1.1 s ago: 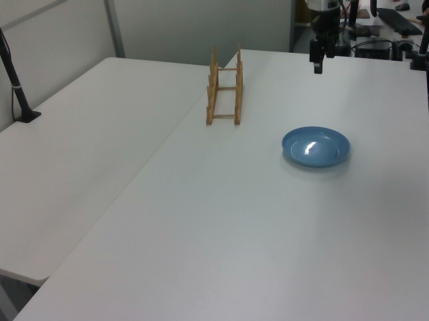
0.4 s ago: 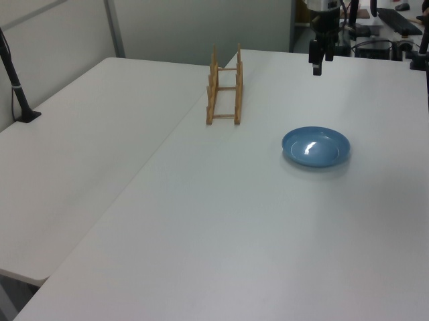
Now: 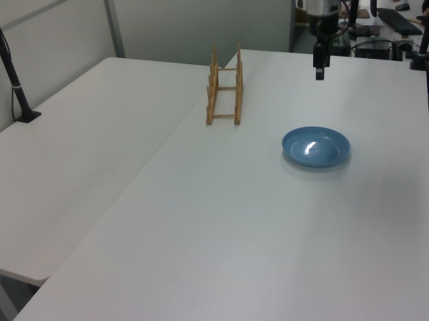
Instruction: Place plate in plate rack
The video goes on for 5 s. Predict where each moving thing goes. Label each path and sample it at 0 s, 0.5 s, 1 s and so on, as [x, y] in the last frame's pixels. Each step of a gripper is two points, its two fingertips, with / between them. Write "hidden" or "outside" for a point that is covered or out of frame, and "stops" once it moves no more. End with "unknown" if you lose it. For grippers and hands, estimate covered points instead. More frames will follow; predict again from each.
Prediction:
blue plate: [316, 146] [316, 146] [316, 146] [316, 146] [310, 148] [292, 117] [270, 68] [254, 28] [244, 28] [243, 27] [239, 39]
gripper: [326, 66]/[320, 79] [315, 97]/[314, 109] [310, 119]/[310, 128] [309, 128]/[310, 134] [308, 131]/[308, 132] [294, 99]/[294, 100] [272, 38]/[272, 39] [273, 3]/[273, 4] [267, 9]/[266, 10] [267, 5]/[265, 6] [261, 20]/[260, 21]

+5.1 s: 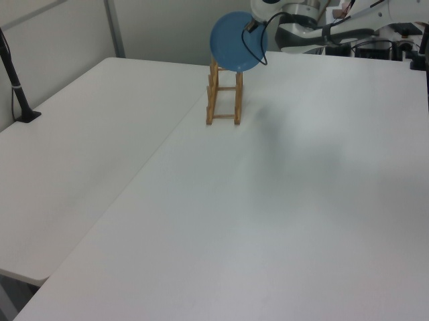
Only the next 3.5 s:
blue plate: [239, 41] [235, 47] [231, 52] [229, 58] [227, 64] [224, 67] stops
gripper: [261, 21]/[259, 22] [257, 28]/[256, 29] [252, 33]/[251, 34] [251, 40]/[250, 40] [249, 47]/[248, 48] [254, 43]/[245, 51] [252, 26]/[229, 37] [255, 30]/[230, 34]

